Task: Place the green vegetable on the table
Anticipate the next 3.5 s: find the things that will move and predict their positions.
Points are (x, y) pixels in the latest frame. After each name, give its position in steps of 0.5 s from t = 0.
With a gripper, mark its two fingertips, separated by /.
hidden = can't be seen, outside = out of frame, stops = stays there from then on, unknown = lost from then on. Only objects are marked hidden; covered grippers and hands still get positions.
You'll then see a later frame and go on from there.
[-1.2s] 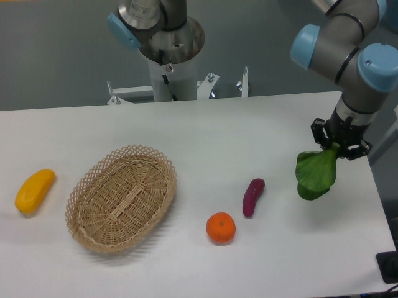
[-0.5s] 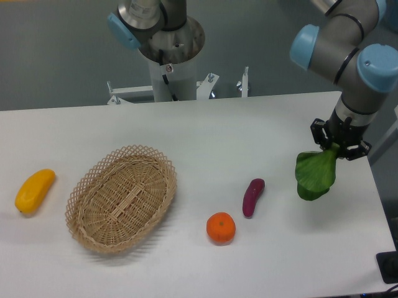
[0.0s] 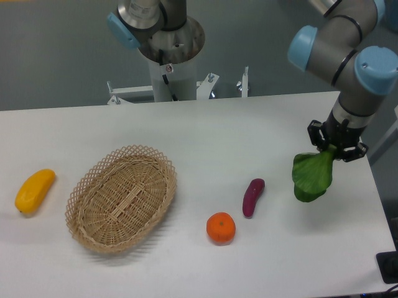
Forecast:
green bok choy: (313, 175) (294, 198) (275, 220) (271, 229) (275, 234) stops
gripper: (331, 160)/(323, 155) (299, 180)/(292, 176) (290, 209)/(283, 205) (289, 215)/(279, 208) (300, 220)/(274, 204) (316, 208)/(283, 190) (339, 176)/(306, 157) (353, 158)/(323, 137)

